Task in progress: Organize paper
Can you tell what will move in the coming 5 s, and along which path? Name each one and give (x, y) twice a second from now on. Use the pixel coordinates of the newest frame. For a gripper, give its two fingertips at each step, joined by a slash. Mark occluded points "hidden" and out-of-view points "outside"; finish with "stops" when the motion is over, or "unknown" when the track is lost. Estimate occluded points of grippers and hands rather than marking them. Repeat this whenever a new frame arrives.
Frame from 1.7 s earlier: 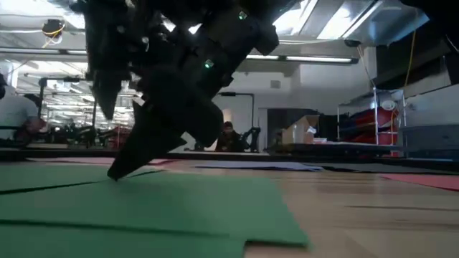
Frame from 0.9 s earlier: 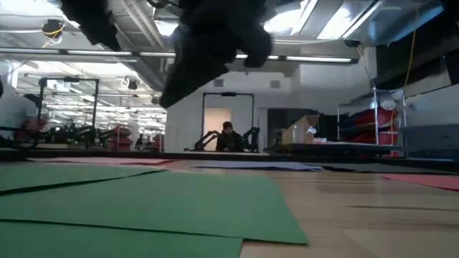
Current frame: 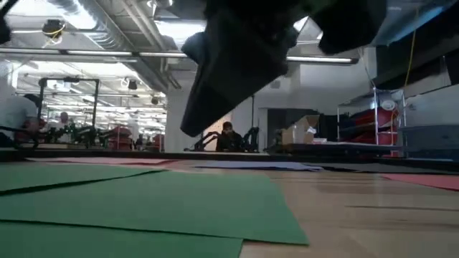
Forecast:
green paper sheet: (50, 175) (48, 180) (47, 182) (47, 182) (51, 177) (57, 166) (67, 146) (97, 129) (128, 113) (136, 106) (128, 107)
green paper sheet: (158, 199) (173, 191) (179, 184) stops
green paper sheet: (100, 240) (157, 232) (179, 222) (181, 220) (183, 222) stops
red paper sheet: hidden hidden (186, 224) (189, 227) (191, 230) stops
pink paper sheet: hidden hidden (11, 203) (12, 204) (15, 205) (19, 205) stops
right gripper: (192, 137)/(181, 130) (162, 114)/(152, 107) (153, 153)/(137, 139) (126, 202)/(106, 172) (91, 198)/(78, 167) (70, 176)/(65, 154) (88, 157)/(86, 142) (178, 127)/(174, 115) (267, 97)/(262, 89) (262, 69)/(257, 64) (193, 44)/(189, 39)

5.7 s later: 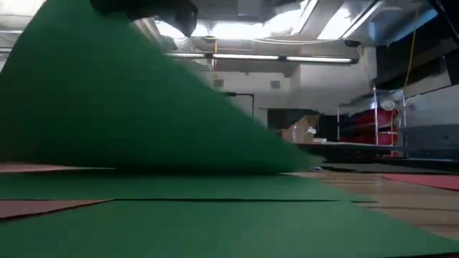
green paper sheet: (118, 108) (118, 157) (118, 177) (118, 177) (118, 177) (118, 177) (117, 176) (115, 175) (115, 175) (110, 177) (103, 179)
green paper sheet: (182, 184) (182, 184) (182, 184) (182, 184) (182, 184) (182, 184) (179, 184) (175, 184) (173, 184) (174, 188) (175, 193)
green paper sheet: (186, 224) (186, 224) (186, 224) (186, 224) (186, 224) (186, 224) (183, 223) (177, 219) stops
red paper sheet: (194, 231) (194, 231) (194, 231) (194, 231) (194, 231) (194, 231) (190, 230) (184, 225) stops
right gripper: (97, 9)/(93, 4) (185, 55)/(180, 51) (153, 88)/(145, 83) (26, 87)/(24, 81) (0, 143)/(0, 133) (0, 193)/(0, 181) (0, 210)/(0, 196) (0, 206)/(0, 194) (0, 204)/(0, 193) outside outside

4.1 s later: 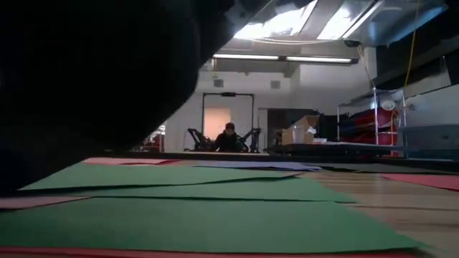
green paper sheet: (115, 175) (108, 177) (102, 180) (97, 182) (97, 182) (97, 182) (97, 182) (101, 182) (115, 180) stops
green paper sheet: (173, 184) (174, 189) (175, 194) (176, 199) (177, 199) (178, 200) (180, 200) (181, 198) (183, 191) stops
green paper sheet: (176, 218) (176, 218) (176, 218) (176, 218) (176, 218) (176, 218) (178, 218) (178, 213) (172, 197) stops
red paper sheet: (183, 224) (183, 224) (183, 224) (183, 224) (183, 224) (183, 224) (185, 224) (186, 219) (183, 201) stops
pink paper sheet: (16, 200) hidden hidden hidden hidden (0, 224) (0, 224) (6, 223) (29, 216) stops
right gripper: (0, 204)/(0, 193) outside outside outside outside (0, 133)/(0, 122) (0, 141)/(0, 130) (0, 162)/(0, 150) (0, 219)/(0, 204) (0, 254)/(0, 222) (0, 219)/(0, 204)

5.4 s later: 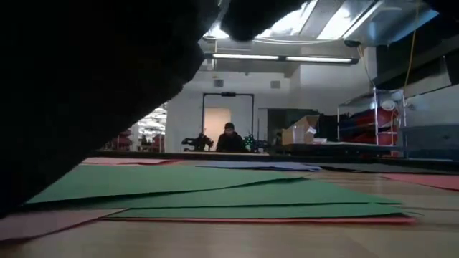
green paper sheet: (115, 180) (118, 168) (125, 171) (135, 135) (136, 125) (132, 129) (124, 141) (110, 165) (108, 171) stops
green paper sheet: (183, 191) (172, 171) (172, 178) (181, 112) (174, 95) (160, 100) (149, 118) (153, 173) (154, 187) stops
pink paper sheet: (32, 216) (43, 192) (29, 147) (83, 98) (108, 84) (125, 74) (143, 63) (141, 64) (153, 74) (164, 83) (176, 97)
right gripper: (0, 229)/(0, 211) (0, 228)/(0, 214) (0, 93)/(0, 85) outside outside outside outside outside outside outside (184, 23)/(180, 21)

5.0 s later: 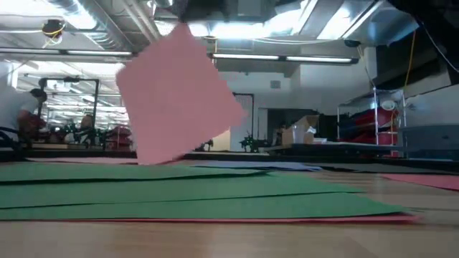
pink paper sheet: (176, 97) (194, 130) (199, 136) (200, 142) (186, 136) (177, 134) (171, 134) (161, 140) (146, 155) (143, 158) (143, 158)
right gripper: (184, 23)/(180, 21) (189, 78)/(186, 76) (204, 92)/(201, 90) (202, 103)/(200, 100) (187, 91)/(184, 89) (178, 87)/(175, 85) (172, 87)/(170, 85) (167, 87)/(165, 82) (166, 84)/(161, 74) (174, 88)/(168, 79) (184, 92)/(177, 87)

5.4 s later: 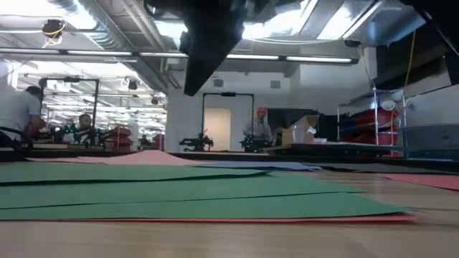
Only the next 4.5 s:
green paper sheet: (108, 171) (108, 171) (108, 171) (108, 171) (108, 171) (108, 171) (108, 171) (105, 174) (101, 178) (98, 183)
green paper sheet: (154, 188) (154, 188) (154, 188) (154, 188) (154, 188) (154, 188) (154, 188) (157, 194) (166, 204) (177, 216)
green paper sheet: (172, 196) (172, 196) (172, 196) (172, 196) (172, 196) (172, 196) (172, 196) (184, 211) (198, 226) (212, 241)
red paper sheet: (183, 200) (183, 200) (183, 200) (183, 200) (183, 200) (183, 200) (183, 200) (194, 217) hidden hidden
right gripper: (191, 96)/(185, 93) (228, 100)/(218, 95) (274, 185)/(261, 179) (236, 165)/(227, 160) (217, 138)/(210, 134) (199, 111)/(193, 108) (182, 116)/(177, 113) (176, 118)/(172, 115) (166, 136)/(162, 133) (154, 159)/(149, 156)

